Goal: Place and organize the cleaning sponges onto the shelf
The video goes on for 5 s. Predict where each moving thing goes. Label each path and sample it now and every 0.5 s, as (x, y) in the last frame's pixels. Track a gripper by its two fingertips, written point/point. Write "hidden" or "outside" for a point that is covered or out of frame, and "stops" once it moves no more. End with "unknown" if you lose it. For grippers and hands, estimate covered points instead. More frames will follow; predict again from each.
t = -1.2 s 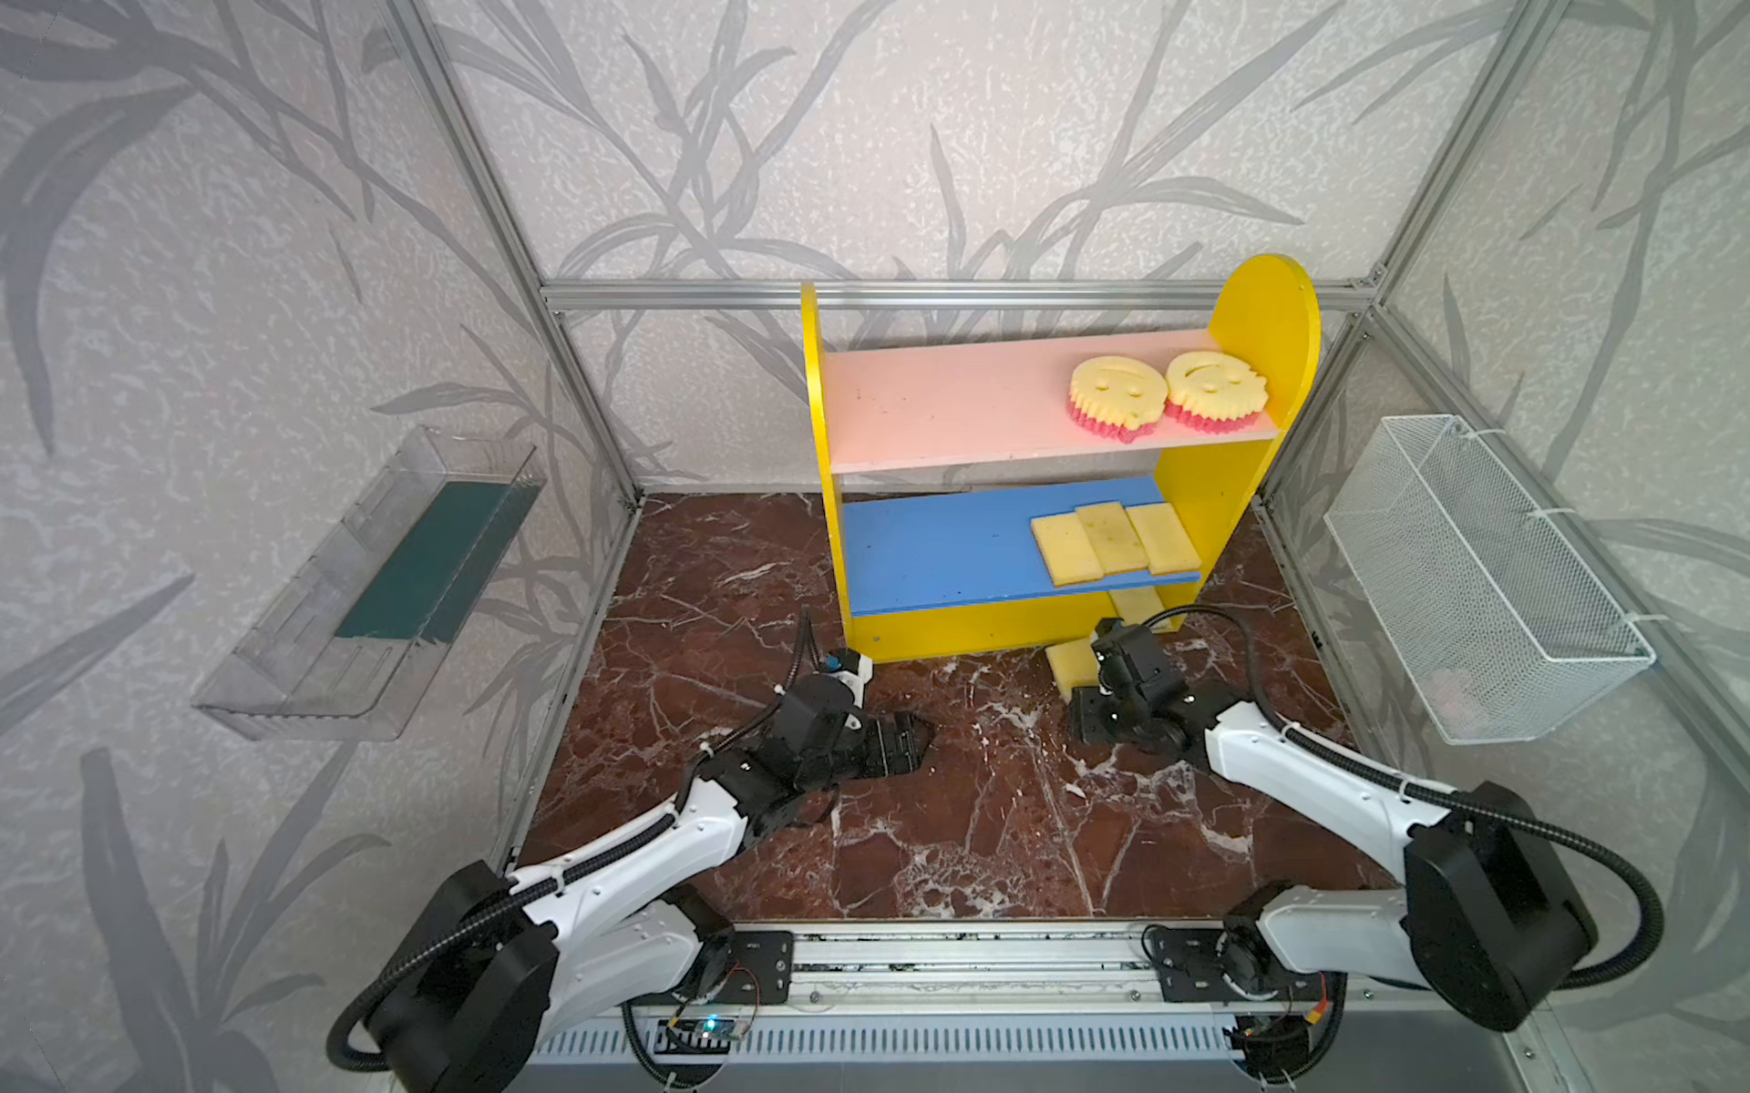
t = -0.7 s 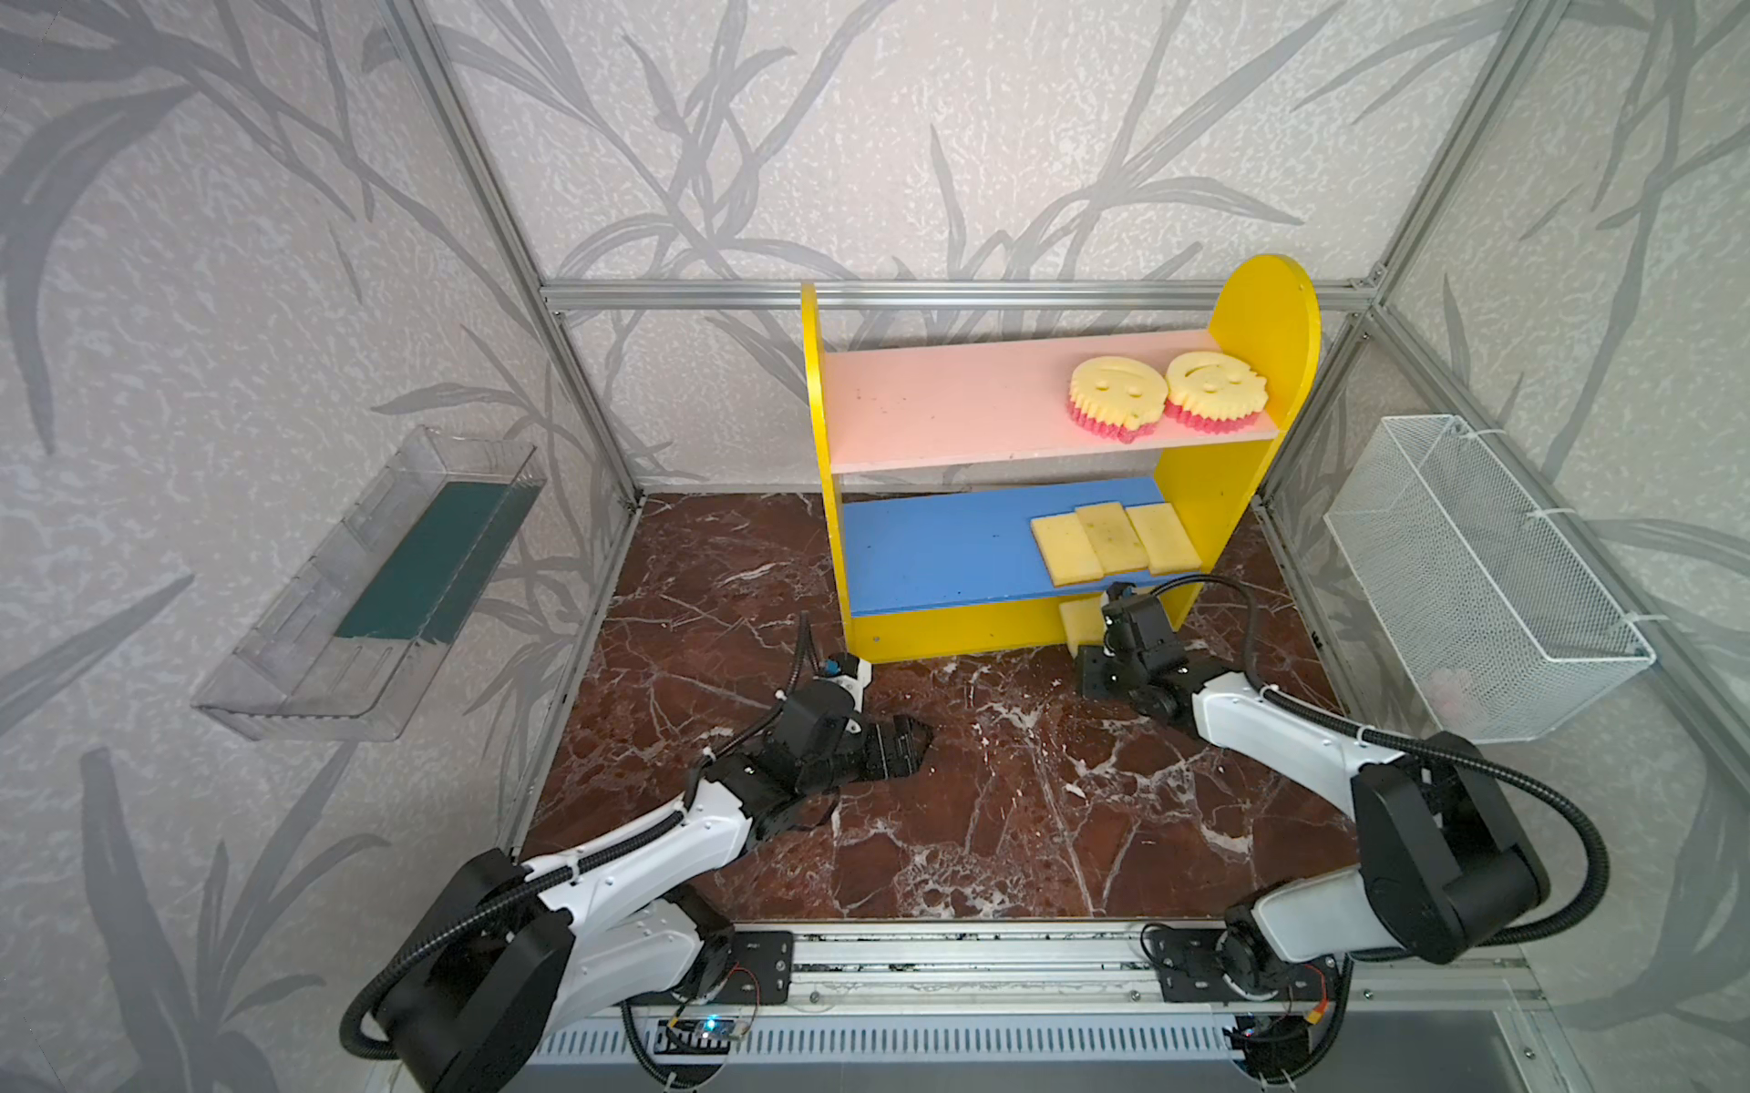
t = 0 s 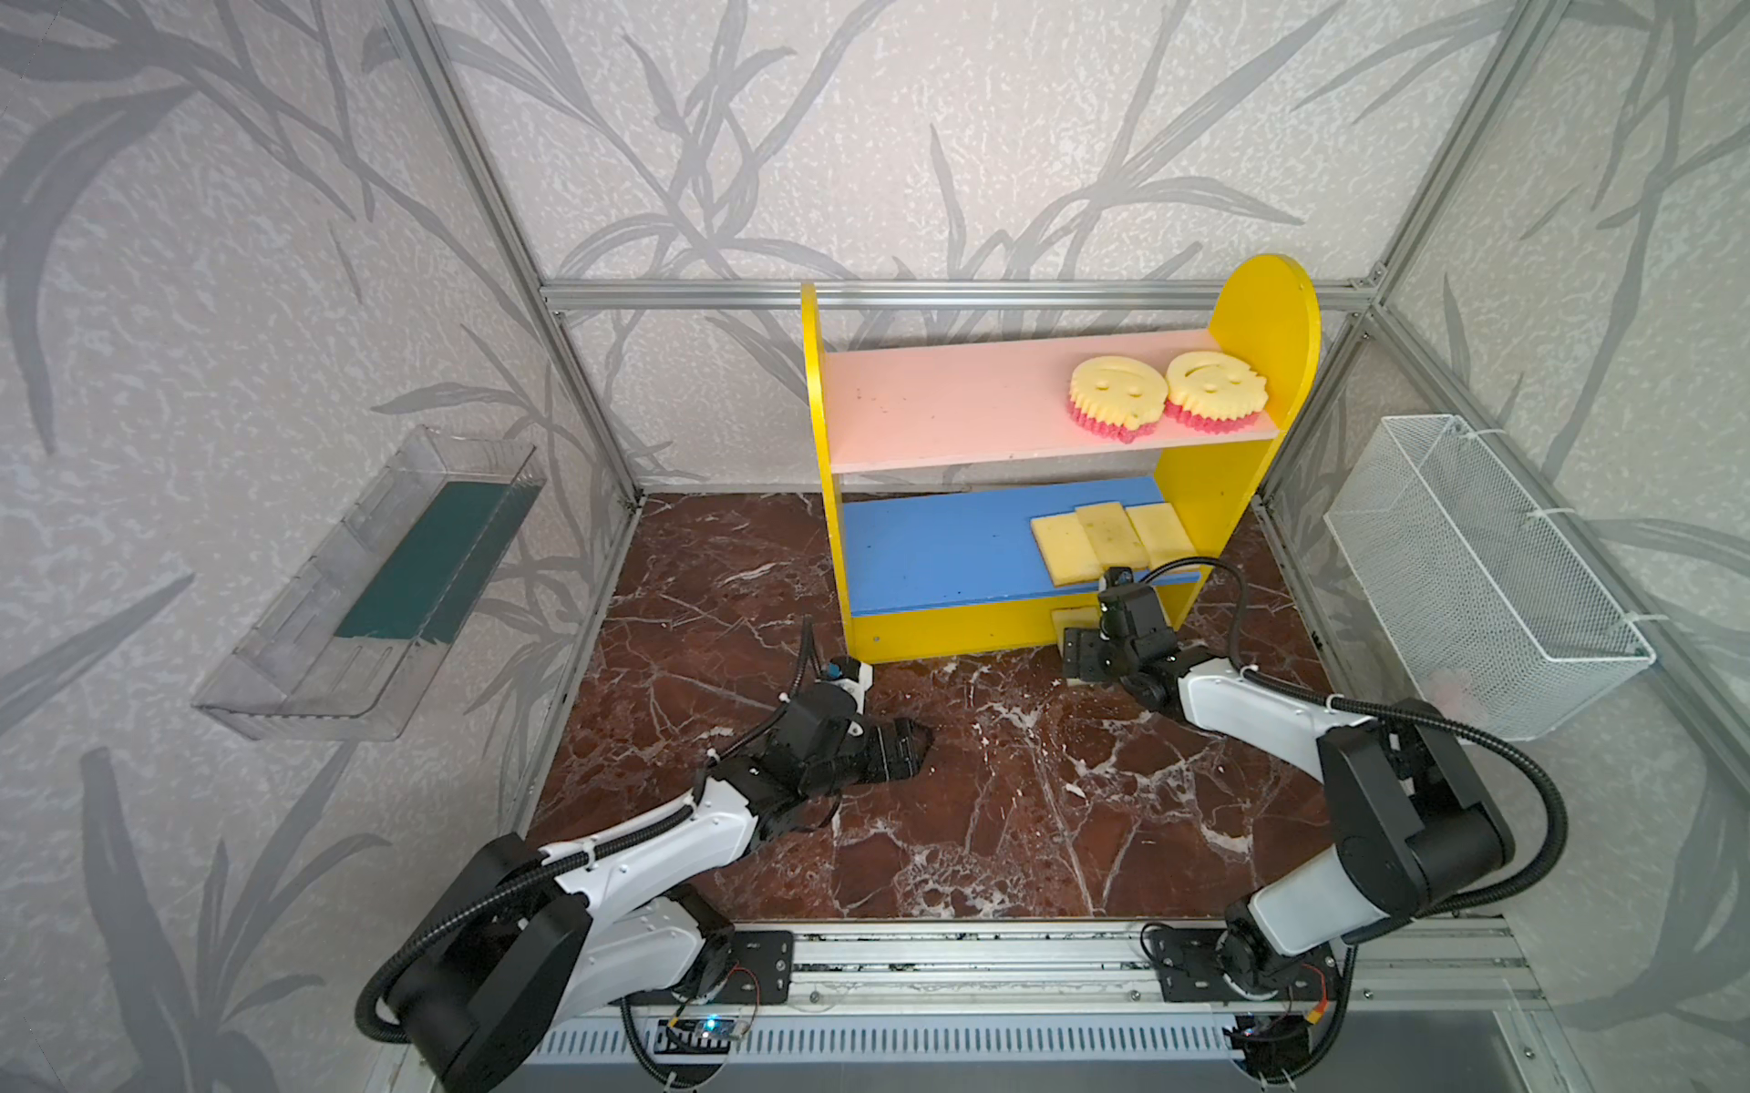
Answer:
robot's left gripper: (879, 742)/(932, 736) (879, 736)/(932, 731) (871, 753)/(924, 747) (867, 752)/(920, 746) (866, 756)/(920, 750) (868, 753)/(922, 747) (867, 752)/(921, 747) (866, 751)/(920, 746) (864, 754)/(919, 747) (863, 753)/(917, 746) (842, 731)/(899, 723)
robot's right gripper: (1068, 643)/(1125, 644) (1107, 698)/(1109, 698) (1077, 700)/(1077, 700) (1074, 671)/(1074, 671) (1071, 668)/(1090, 679) (1094, 688)/(1094, 688) (1100, 671)/(1100, 671) (1099, 660)/(1099, 660) (1102, 652)/(1102, 652) stops

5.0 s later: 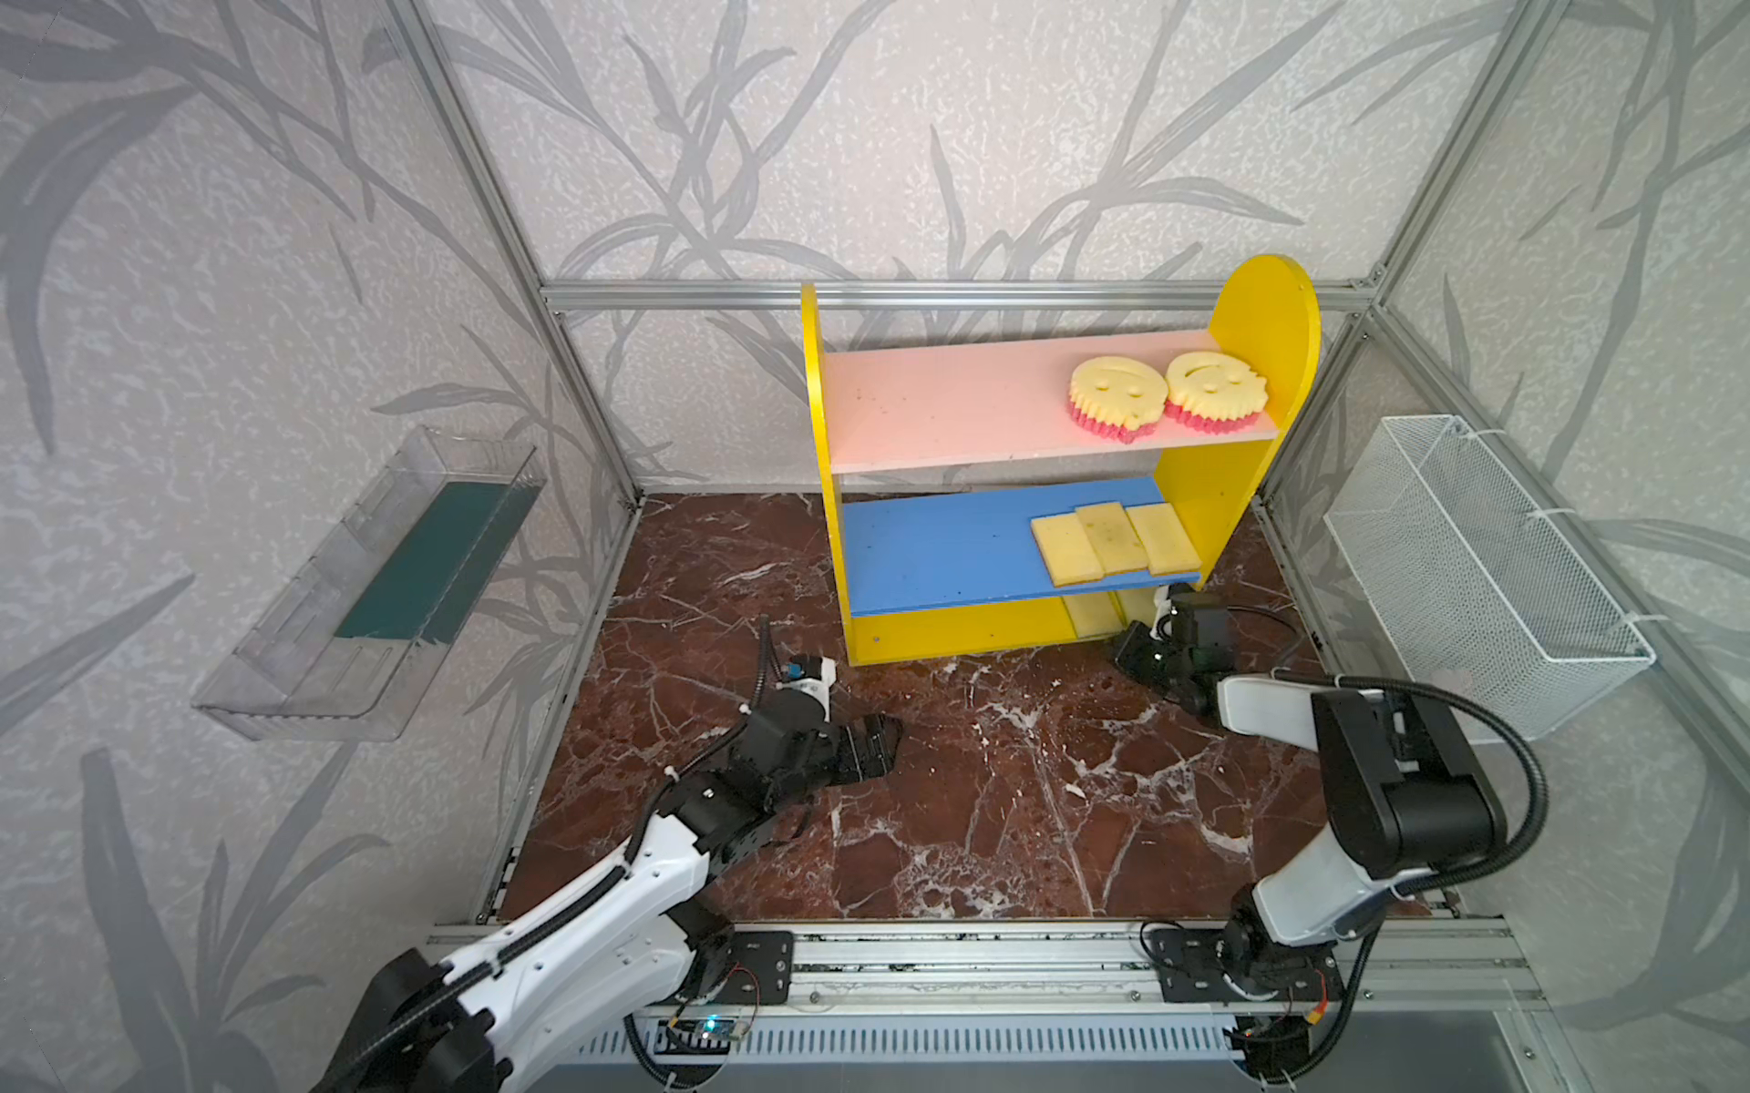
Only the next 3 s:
robot's left gripper: (845, 734)/(902, 726) (748, 710)/(814, 690) (731, 696)/(806, 685) (674, 660)/(745, 643) (660, 657)/(728, 637) (676, 656)/(741, 641) (673, 647)/(738, 630)
robot's right gripper: (1104, 642)/(1106, 643) (1129, 636)/(1176, 657) (1146, 679)/(1205, 696) (1164, 665)/(1232, 676) (1150, 653)/(1216, 659) (1131, 662)/(1195, 657) (1117, 634)/(1179, 624)

